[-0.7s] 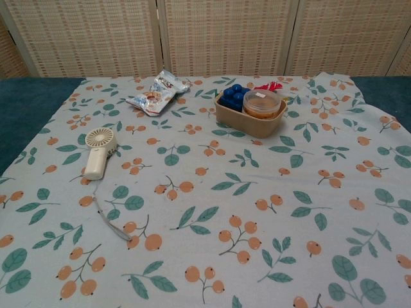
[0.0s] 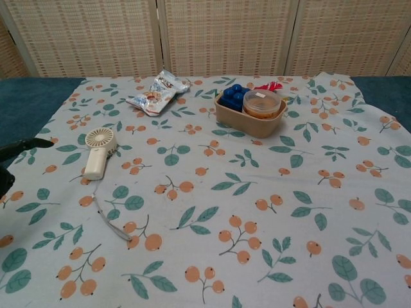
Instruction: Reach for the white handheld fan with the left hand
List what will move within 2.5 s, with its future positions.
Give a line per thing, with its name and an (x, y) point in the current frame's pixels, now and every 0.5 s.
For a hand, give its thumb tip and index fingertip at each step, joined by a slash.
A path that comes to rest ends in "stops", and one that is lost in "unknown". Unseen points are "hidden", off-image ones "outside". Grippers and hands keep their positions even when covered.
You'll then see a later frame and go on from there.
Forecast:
left robot hand: (12, 178)/(53, 144) (41, 173)/(80, 146) (54, 170)/(91, 145) (64, 170)/(98, 148) (63, 173)/(99, 149) (56, 151)/(93, 122)

